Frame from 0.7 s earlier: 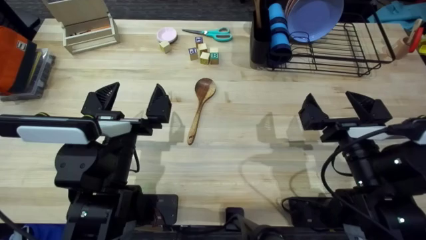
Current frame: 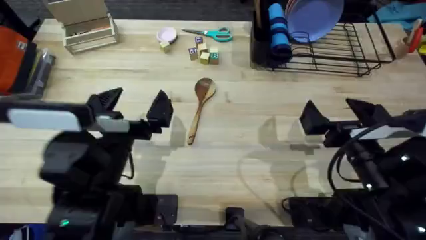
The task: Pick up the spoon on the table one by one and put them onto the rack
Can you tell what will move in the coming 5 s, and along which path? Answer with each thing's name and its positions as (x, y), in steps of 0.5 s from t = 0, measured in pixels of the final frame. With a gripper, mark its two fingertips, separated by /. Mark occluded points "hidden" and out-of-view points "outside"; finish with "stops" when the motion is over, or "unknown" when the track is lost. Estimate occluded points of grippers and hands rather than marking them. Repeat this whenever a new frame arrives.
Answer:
wooden spoon: (202, 108) (202, 108) (202, 108) (202, 108) (202, 108) (202, 108) (202, 108) (202, 108) (201, 107) (199, 105) (202, 99)
left gripper: (122, 88)/(162, 90) (115, 63)/(162, 63) (114, 49)/(163, 49) (120, 47)/(165, 48) (138, 58)/(180, 60) (164, 73)/(202, 79) (173, 84)/(210, 92) (183, 95)/(219, 104) (191, 101)/(215, 107) (197, 101)/(203, 104) (201, 93)/(207, 96)
right gripper: (310, 100)/(346, 99) (322, 95)/(364, 95) (326, 80)/(370, 81) (326, 68)/(369, 69) stops

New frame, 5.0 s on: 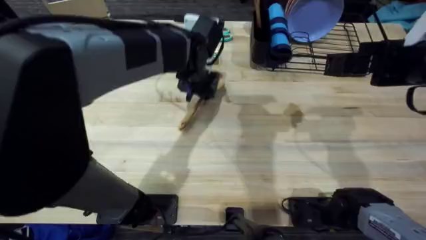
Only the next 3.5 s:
wooden spoon: (202, 99) (226, 67) (249, 35) (273, 3) (271, 11) (268, 19) hidden hidden
left gripper: (201, 93)/(207, 96) outside outside outside (268, 4)/(276, 5) (264, 13)/(274, 15) (255, 14)/(276, 17) (250, 12)/(285, 14)

